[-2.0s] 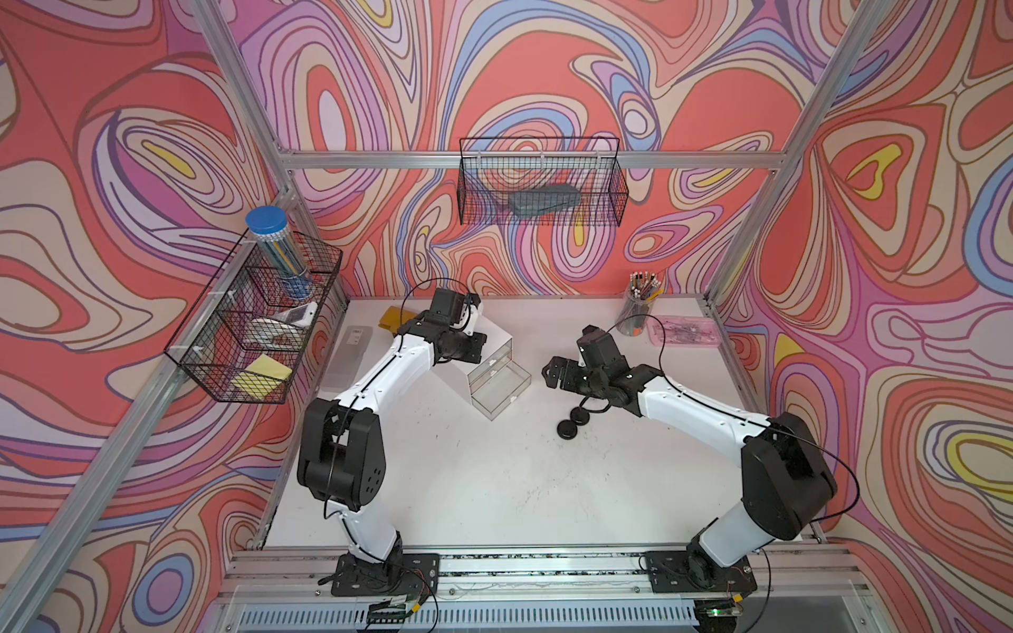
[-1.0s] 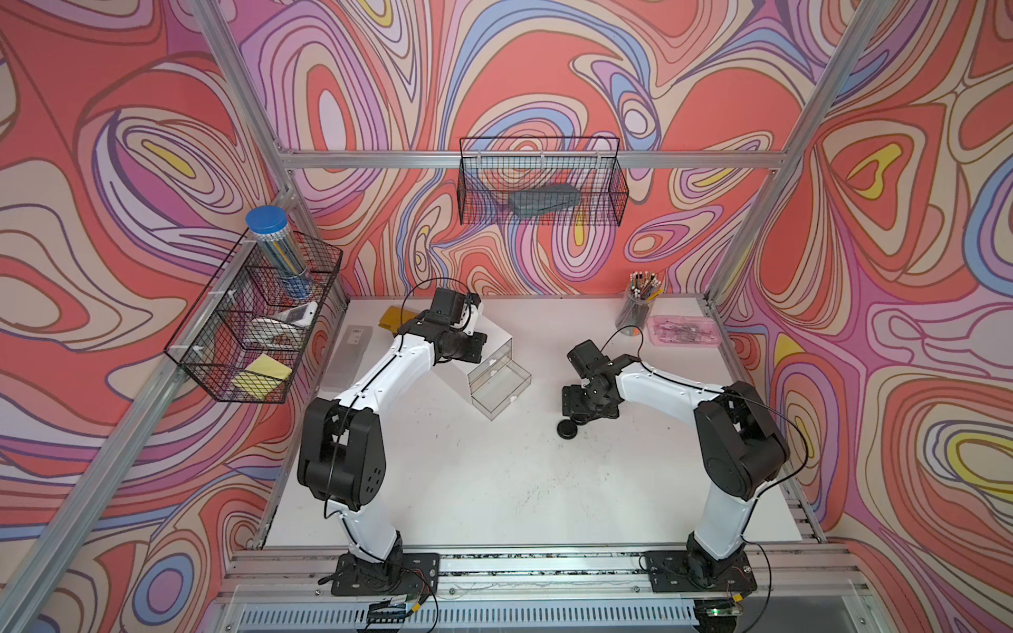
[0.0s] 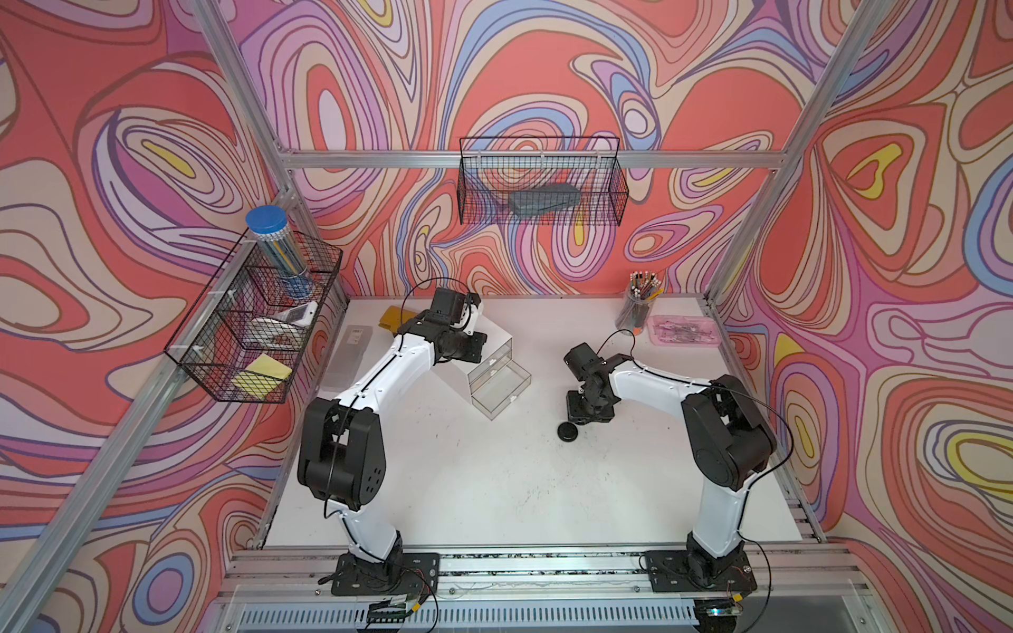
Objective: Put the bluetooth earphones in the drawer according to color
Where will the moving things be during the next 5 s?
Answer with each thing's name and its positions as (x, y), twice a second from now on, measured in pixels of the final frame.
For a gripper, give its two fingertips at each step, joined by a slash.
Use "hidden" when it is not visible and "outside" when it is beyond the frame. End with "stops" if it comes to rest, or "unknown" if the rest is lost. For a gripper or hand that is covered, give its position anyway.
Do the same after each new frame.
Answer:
round black earphone case: (579, 416) (578, 415) (576, 410) (559, 385) (539, 366) (525, 370) (511, 374) (500, 379) (496, 389) stops
right gripper: (578, 424)/(573, 408) (577, 422)/(572, 407) (574, 416)/(569, 402) (558, 392)/(552, 380) (539, 374)/(532, 363) (526, 377)/(519, 366) (512, 380)/(505, 369) (502, 384)/(493, 372) (508, 389)/(494, 376) (523, 400)/(512, 387) (538, 412)/(530, 398)

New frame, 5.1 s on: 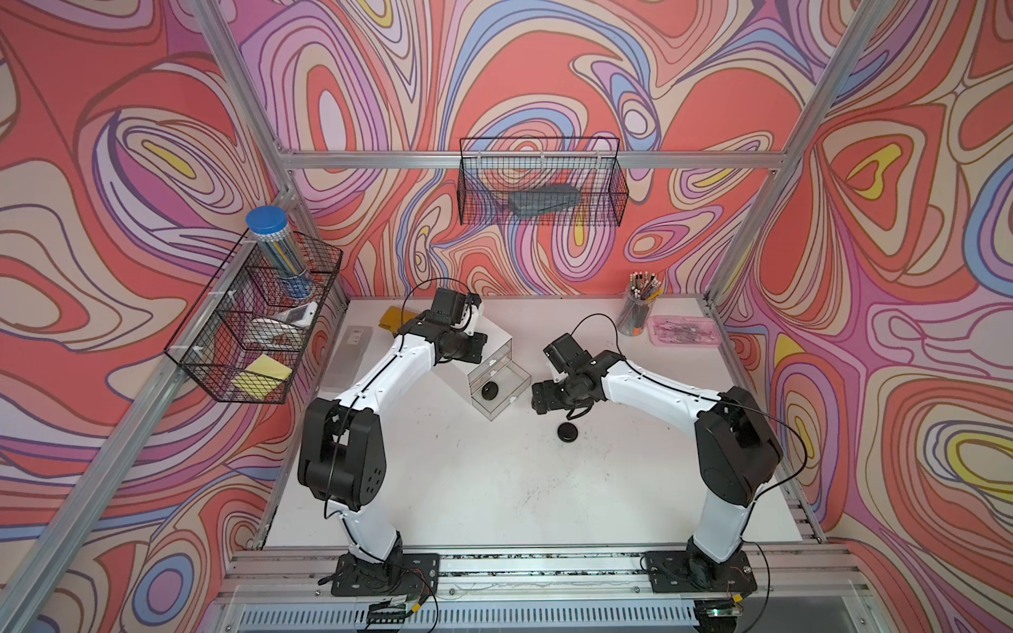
round black earphone case: (567, 430) (567, 430) (567, 430) (567, 430) (567, 430) (561, 423) (532, 385) (514, 373) (510, 377) (508, 380) (507, 384)
right gripper: (541, 415)/(533, 400) (564, 437)/(552, 419) (567, 440)/(554, 424) (567, 442)/(556, 427) (568, 441)/(556, 428) (562, 432)/(552, 421) (534, 394)/(524, 383) (516, 381)/(506, 372) stops

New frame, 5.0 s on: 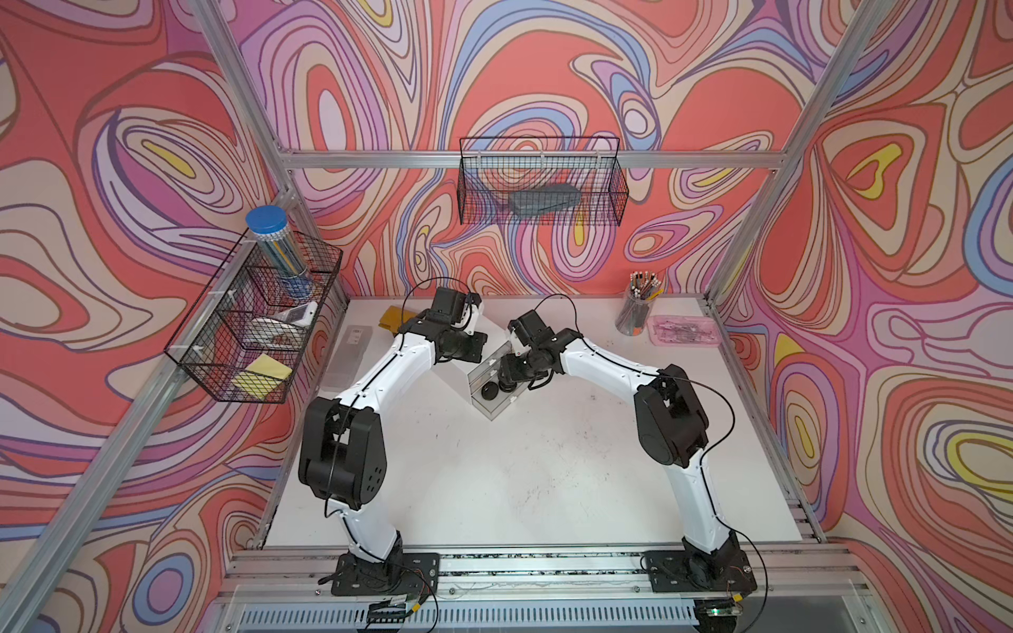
clear plastic drawer: (500, 388) (500, 388) (500, 388) (500, 388) (499, 389) (499, 389) (499, 389) (498, 388) (493, 384) (484, 377) (479, 373)
right gripper: (511, 388)/(500, 377) (511, 388)/(502, 377) (510, 387)/(499, 376) (508, 386)/(496, 375) (502, 409)/(493, 397) (513, 409)/(509, 396) (520, 411)/(516, 399) (518, 408)/(513, 398) (509, 401)/(504, 392) (500, 393)/(496, 385) (495, 389)/(492, 381)

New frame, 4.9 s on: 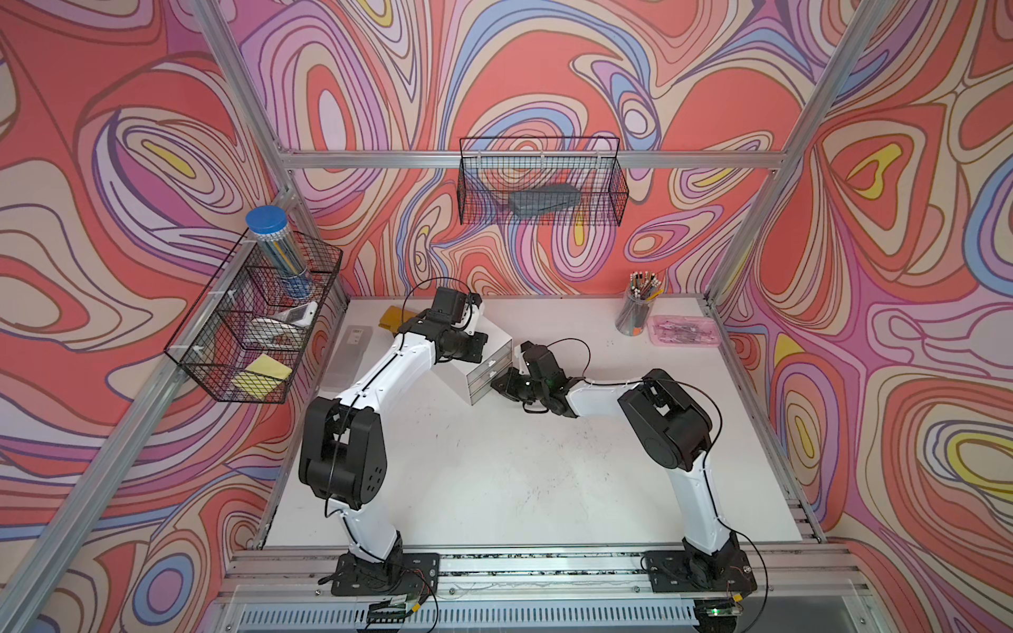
left gripper: (473, 339)/(478, 358) (473, 339)/(478, 358) (473, 339)/(478, 358) (473, 339)/(478, 358) (458, 346)/(473, 362) (421, 362)/(457, 370) (380, 377)/(437, 377) (378, 383)/(431, 381) stops
right gripper: (495, 389)/(492, 381) (494, 388)/(491, 381) (495, 389)/(492, 381) (527, 385)/(523, 372) (573, 373)/(572, 351) (609, 370)/(613, 346) (633, 380)/(638, 359) (639, 369)/(659, 365) (644, 363)/(674, 370) stops

